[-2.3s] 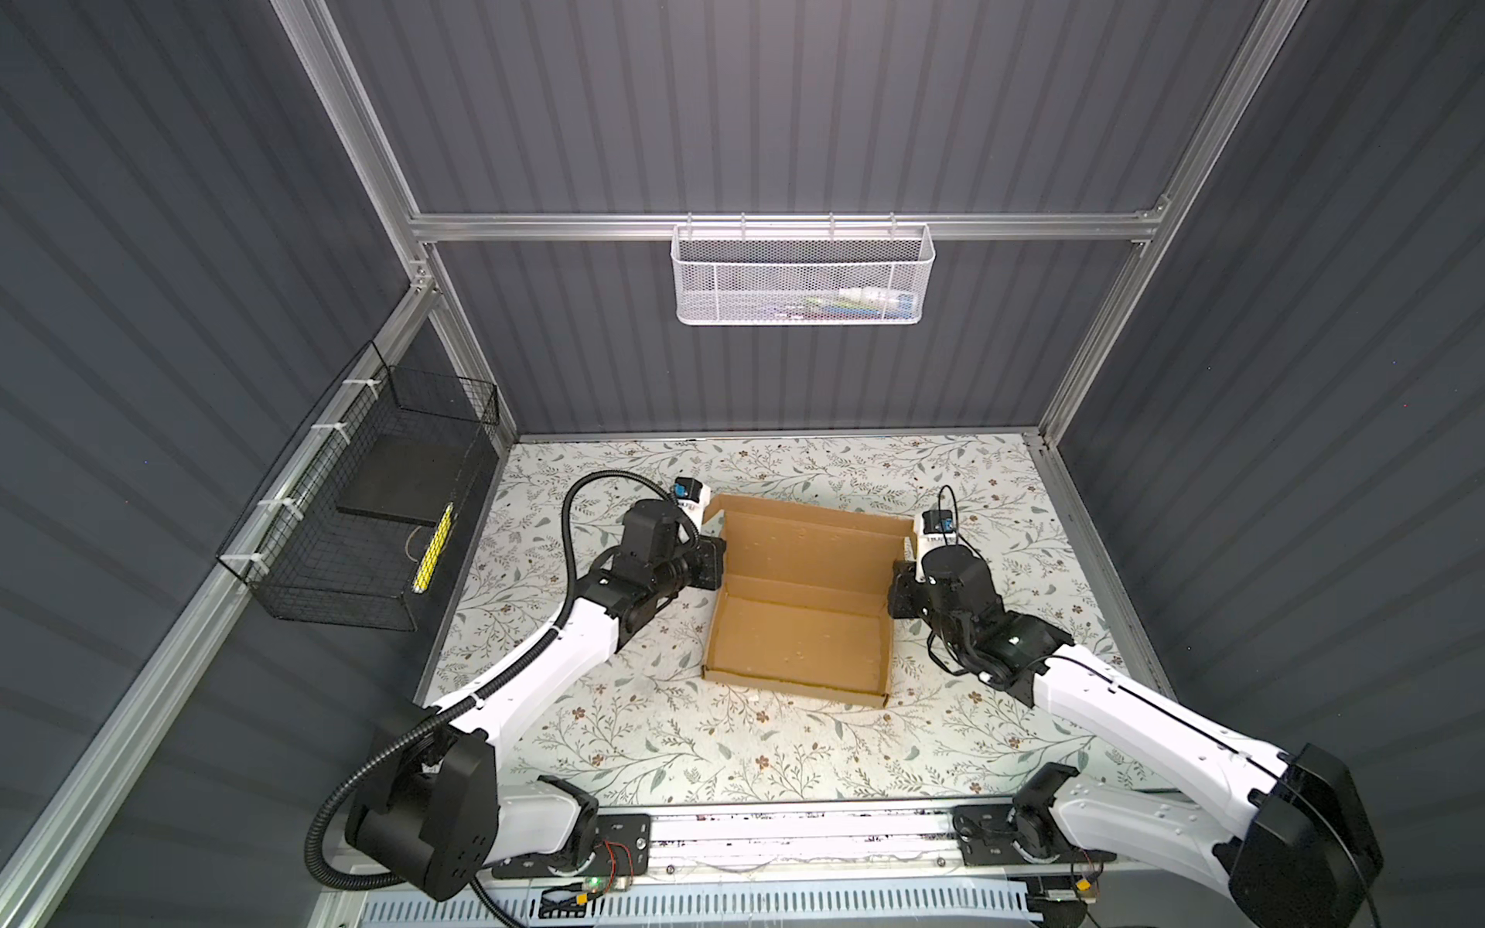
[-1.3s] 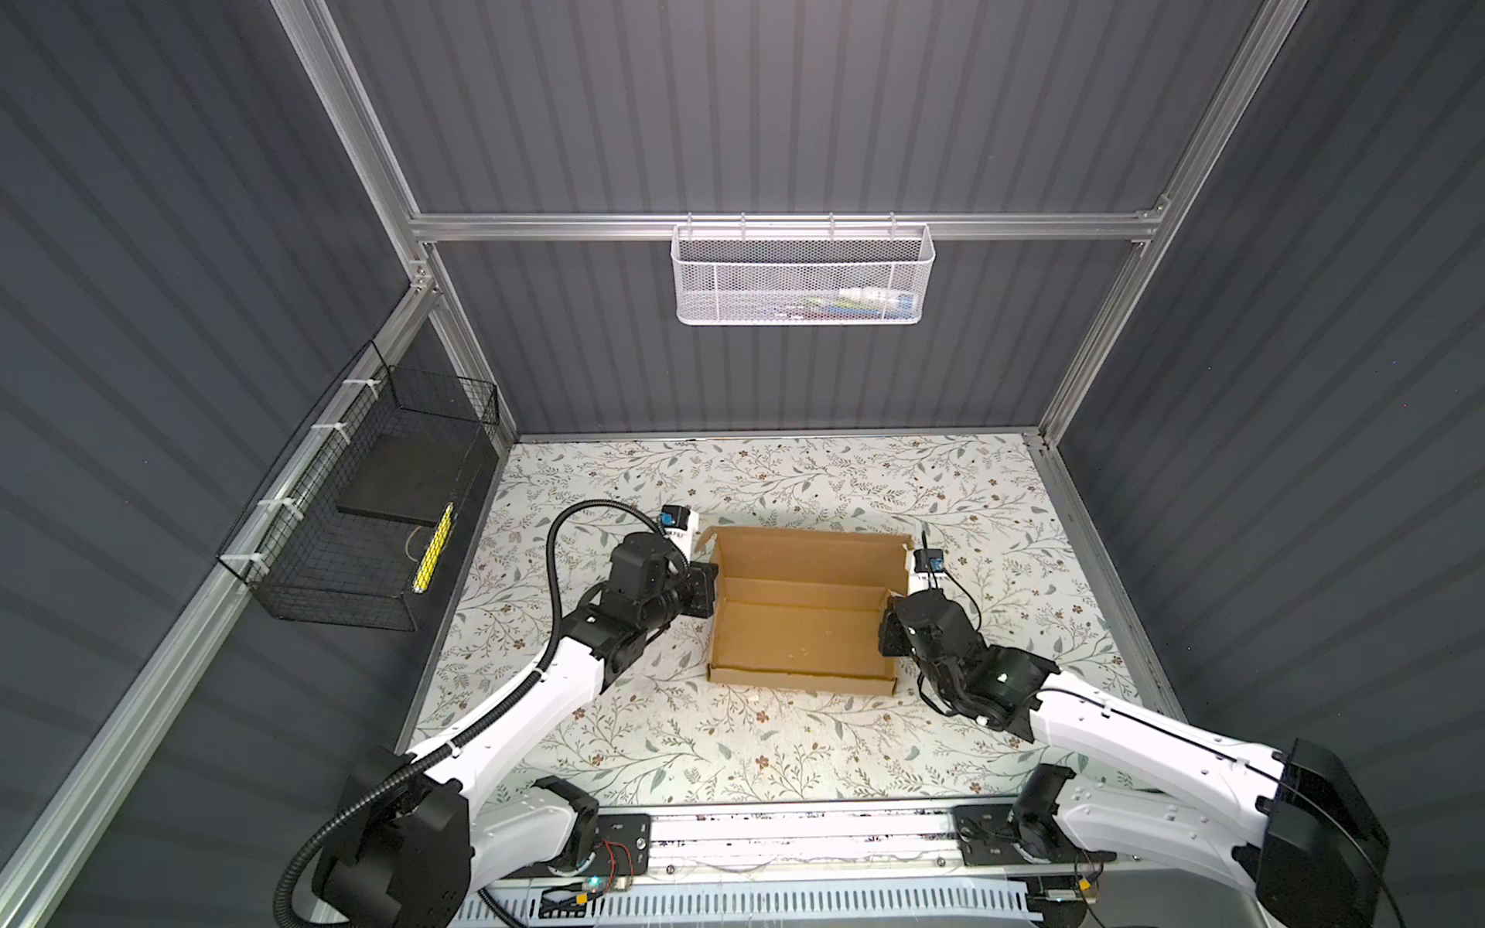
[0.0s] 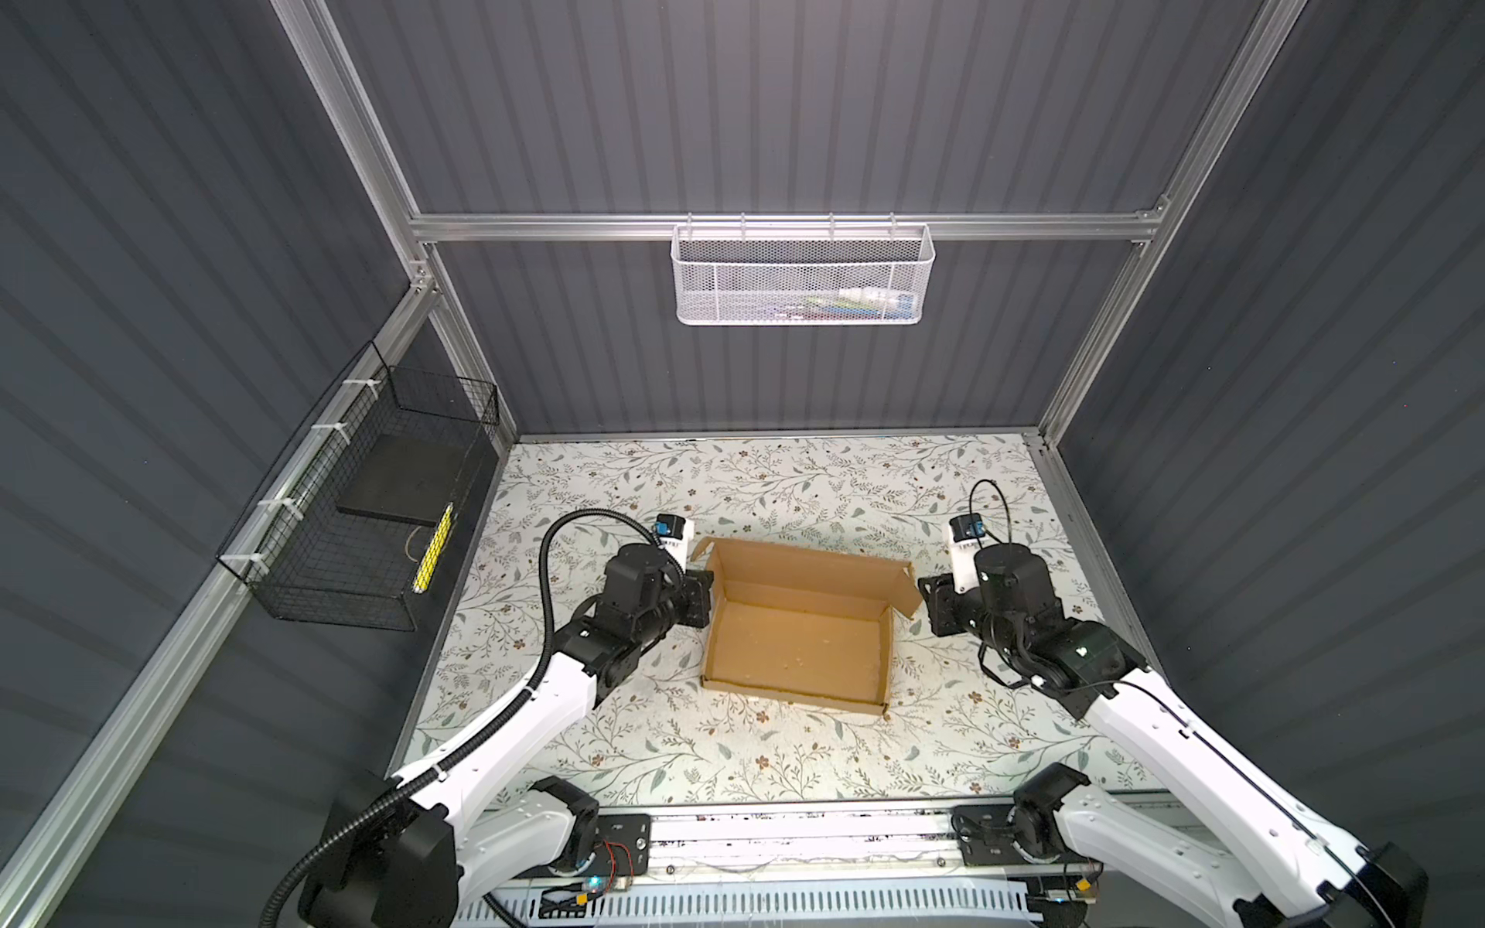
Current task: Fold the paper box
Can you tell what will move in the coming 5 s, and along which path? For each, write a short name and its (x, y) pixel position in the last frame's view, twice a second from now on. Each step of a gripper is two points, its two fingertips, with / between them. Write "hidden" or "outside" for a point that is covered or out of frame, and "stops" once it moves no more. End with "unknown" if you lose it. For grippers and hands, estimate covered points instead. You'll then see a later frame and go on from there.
brown cardboard box: (801, 626) (801, 628) (801, 629) (800, 628) (795, 627) (791, 636) (788, 646) (787, 648) (785, 650) stops
robot's left gripper: (712, 576)/(712, 576) (712, 577)/(712, 577) (712, 577)/(712, 577) (712, 577)/(712, 577) (709, 578)/(709, 578) (706, 590)/(707, 590) (699, 607)/(699, 607) (695, 621)/(696, 621) (691, 625)/(692, 625) stops
robot's right gripper: (918, 582)/(939, 579) (915, 585)/(935, 580) (903, 596)/(923, 591) (895, 594)/(901, 593) (880, 594)/(886, 593) (880, 614)/(886, 613) (875, 627)/(881, 627) (874, 639)/(880, 638) (871, 645)/(886, 643) (865, 654)/(890, 649) (871, 671)/(900, 662)

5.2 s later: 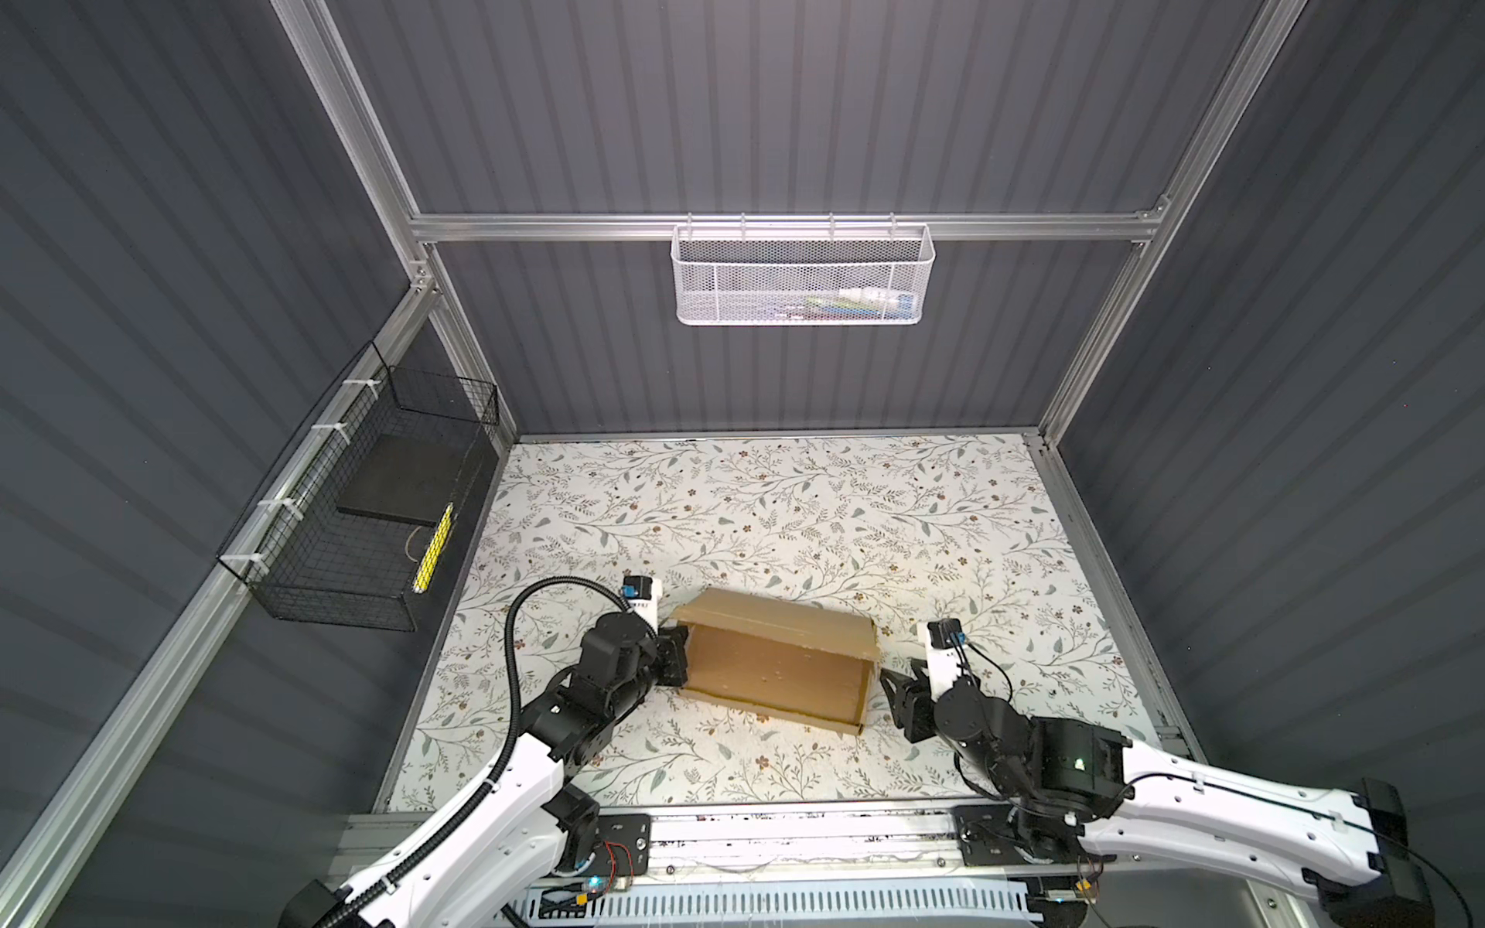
robot's left gripper: (686, 631)/(686, 631) (687, 633)/(687, 633) (692, 635)/(692, 635) (683, 651)/(694, 651) (666, 665)/(681, 663) (639, 654)/(659, 650) (627, 625)/(651, 621) (650, 613)/(675, 612) (671, 610)/(694, 610) (685, 610)/(706, 611) (683, 635)/(702, 635)
robot's right gripper: (879, 671)/(910, 662) (902, 655)/(936, 647) (864, 621)/(901, 608) (823, 629)/(857, 613) (800, 634)/(832, 618) (783, 641)/(812, 626) (784, 650)/(814, 636) (795, 657)/(824, 645) (809, 666)/(839, 655) (818, 675)/(848, 665) (821, 677)/(851, 667)

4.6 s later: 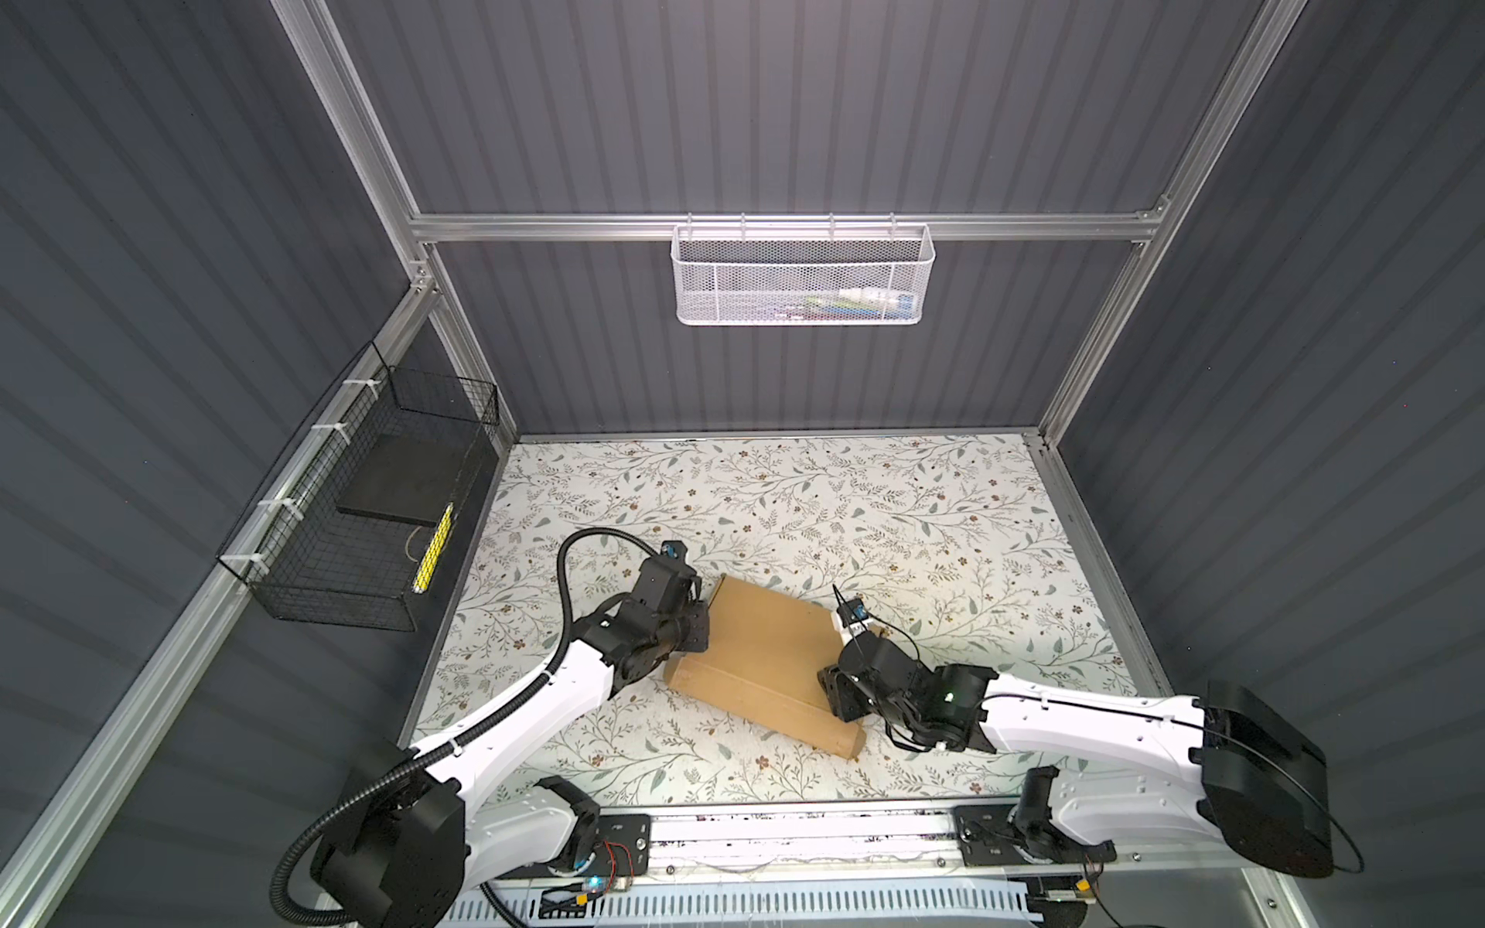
robot's right gripper: (819, 676)/(849, 666) (821, 677)/(851, 667) (827, 674)/(858, 664) (861, 676)/(892, 674) (867, 683)/(890, 685) (866, 683)/(888, 685) (865, 681)/(886, 684) (865, 682)/(886, 684) (865, 680)/(888, 682) (873, 667)/(906, 674) (869, 676)/(906, 693)

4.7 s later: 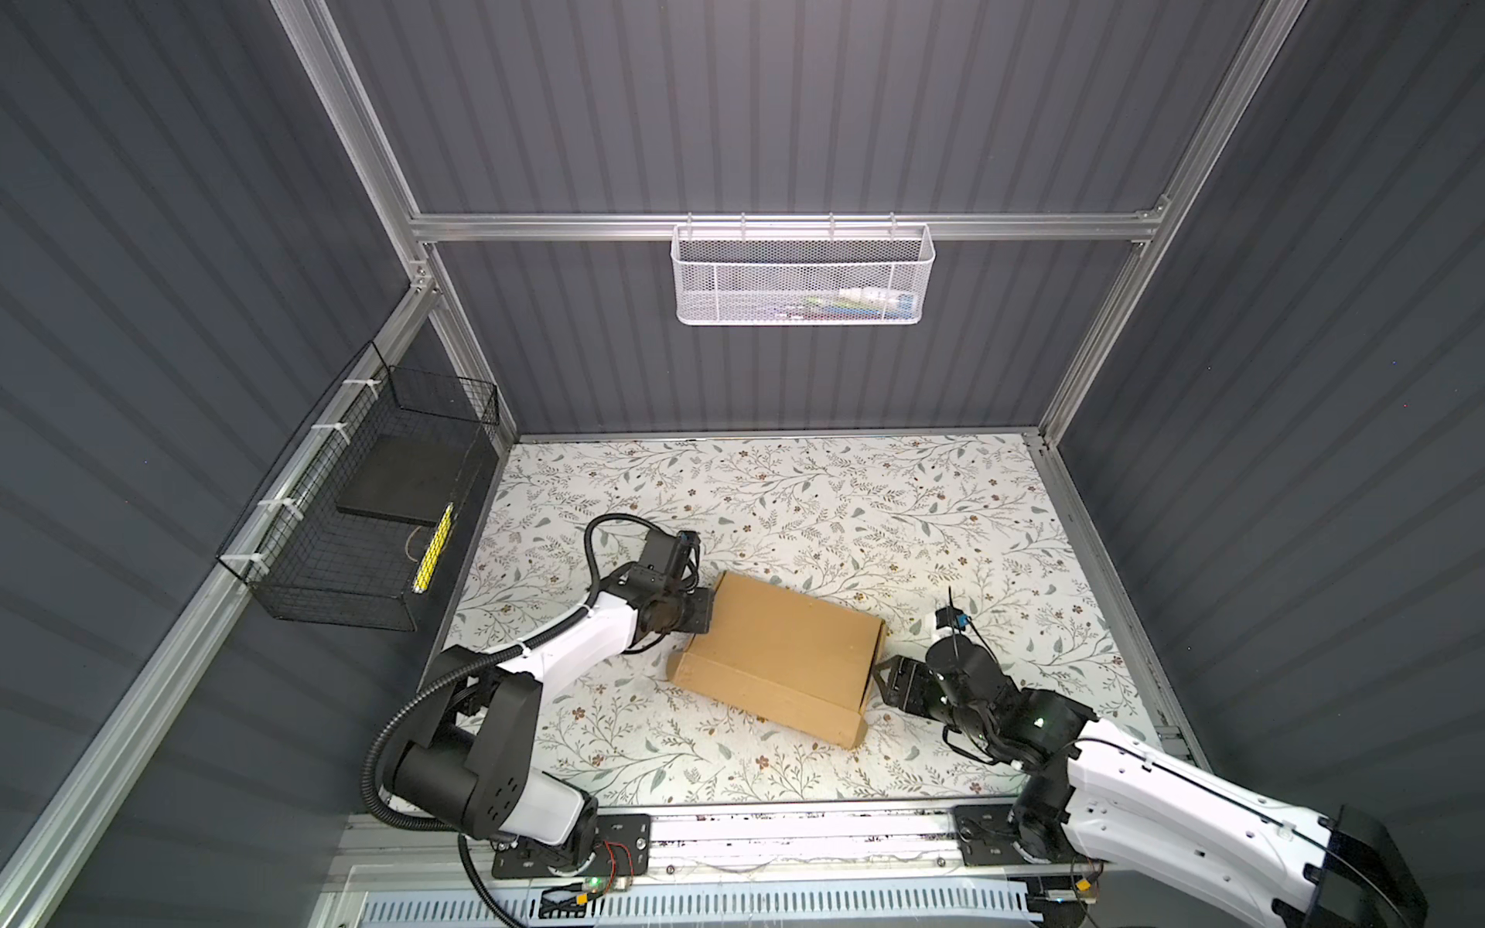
robot's right gripper: (875, 670)/(912, 680) (864, 671)/(902, 690) (861, 659)/(895, 680) (865, 654)/(897, 676) (870, 657)/(901, 679) (865, 664)/(900, 687) (855, 654)/(888, 680) (845, 650)/(874, 677) (831, 646)/(855, 670) (828, 637)/(849, 656) (831, 636)/(851, 654)

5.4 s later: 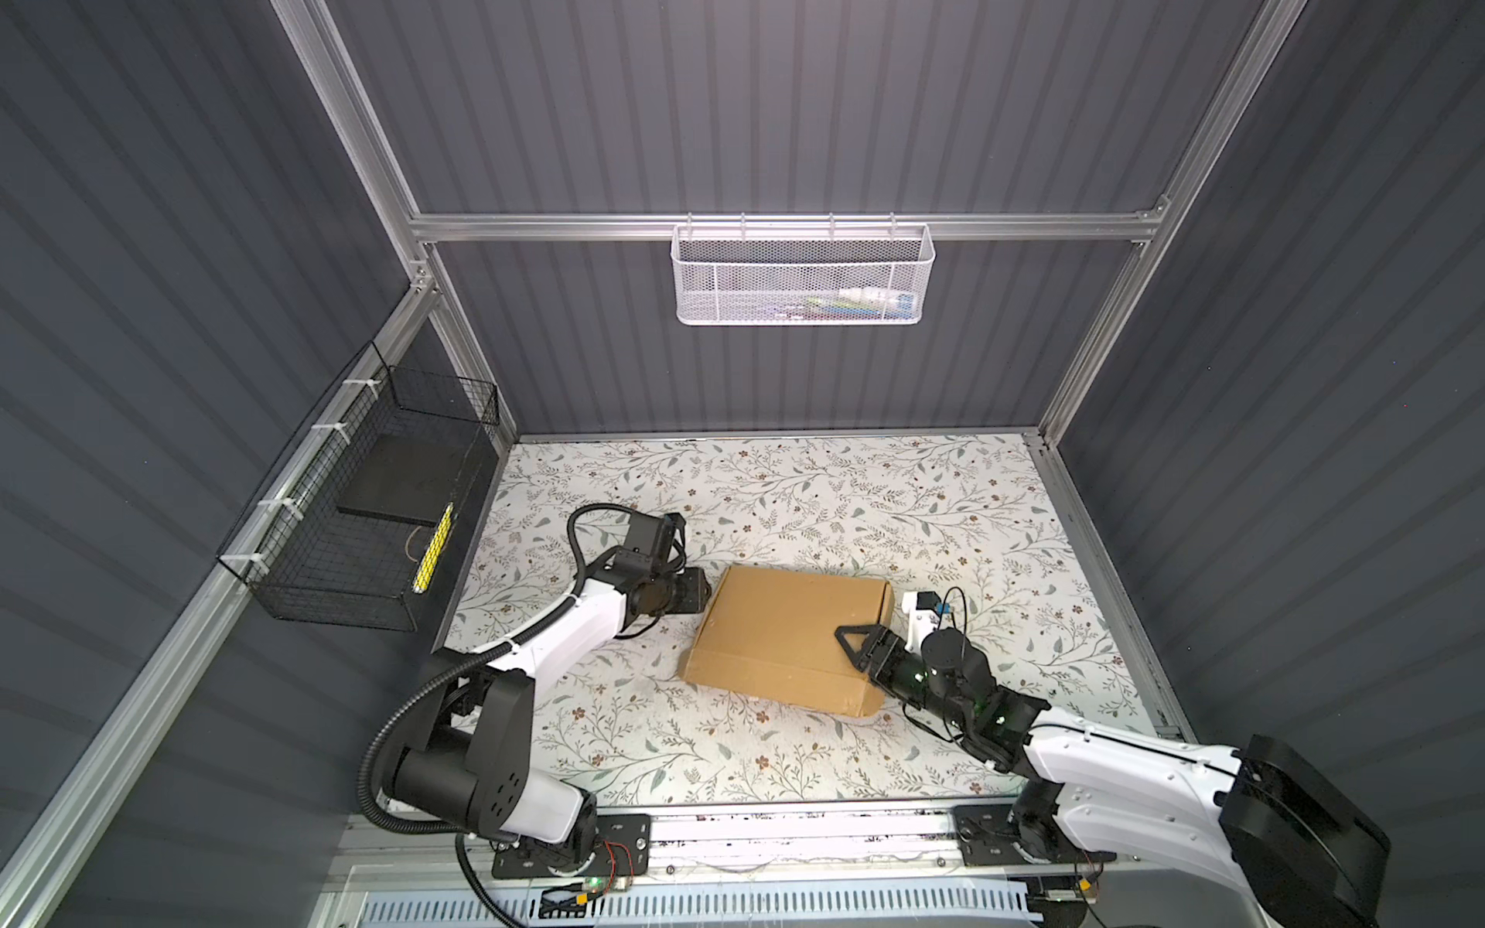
brown cardboard box: (789, 640) (802, 628) (821, 609) (833, 589) (840, 571) (848, 551) (851, 544) (849, 542) (849, 537) (846, 530) (844, 524)
robot's left gripper: (689, 593)/(709, 592) (674, 572)/(697, 570) (663, 557)/(686, 553) (672, 543)/(690, 535) (687, 535)/(712, 520) (711, 536)/(734, 518) (744, 529)/(760, 513) (762, 516)/(766, 499) (773, 515)/(768, 497) stops
robot's right gripper: (837, 632)/(856, 648) (844, 630)/(863, 645) (862, 599)/(879, 615) (879, 569)/(895, 585) (889, 551)/(903, 567) (899, 535)/(911, 550) (904, 525)/(915, 539) (908, 520)/(917, 534) (910, 517)/(918, 530) (906, 510)/(914, 523) (906, 504)/(913, 516)

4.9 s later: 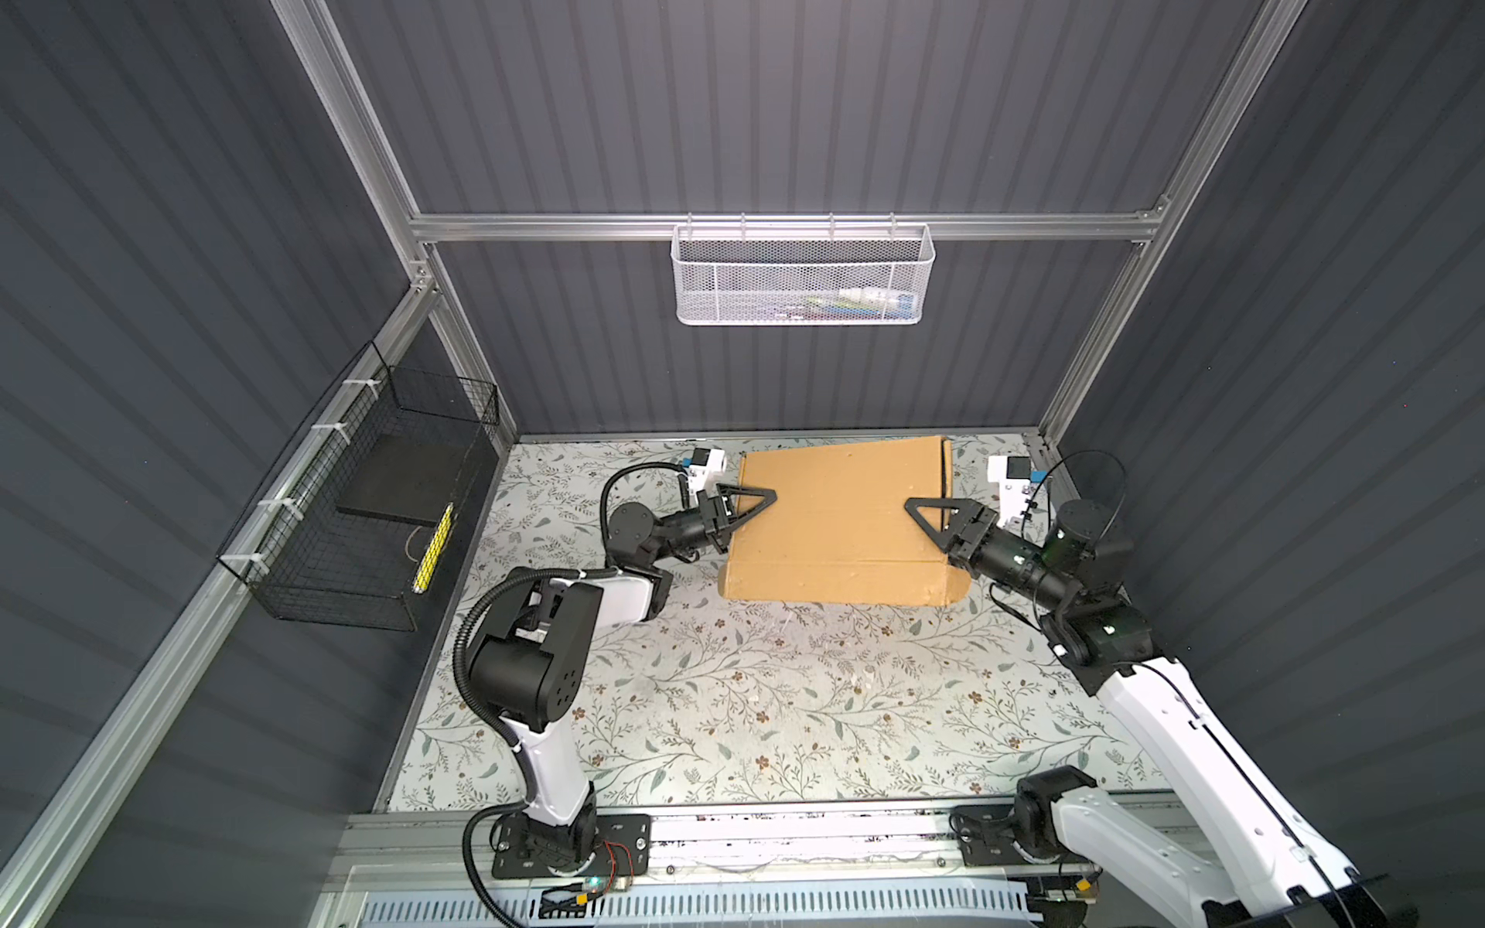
brown cardboard box: (845, 524) (843, 522) (844, 518) (845, 525) (854, 527) (843, 509) (814, 490) (805, 503) (792, 524) (779, 542) (768, 548)
robot's left gripper: (781, 512)/(776, 496) (781, 509)/(777, 495) (782, 504)/(778, 490) (783, 499)/(779, 487) (794, 500)/(790, 488) (778, 486)/(773, 472) (753, 490)/(747, 471) (747, 505)/(745, 482) (721, 526)/(723, 500) (711, 540)/(716, 512) (702, 547)/(707, 518)
robot's right gripper: (906, 504)/(913, 516) (907, 503)/(914, 515) (908, 502)/(916, 514) (910, 508)/(922, 524) (918, 520)/(941, 540) (936, 529)/(972, 544) (955, 525)/(1009, 515) (937, 542)/(990, 517) (920, 564)/(963, 529) (903, 593)/(940, 547) (884, 613)/(920, 564)

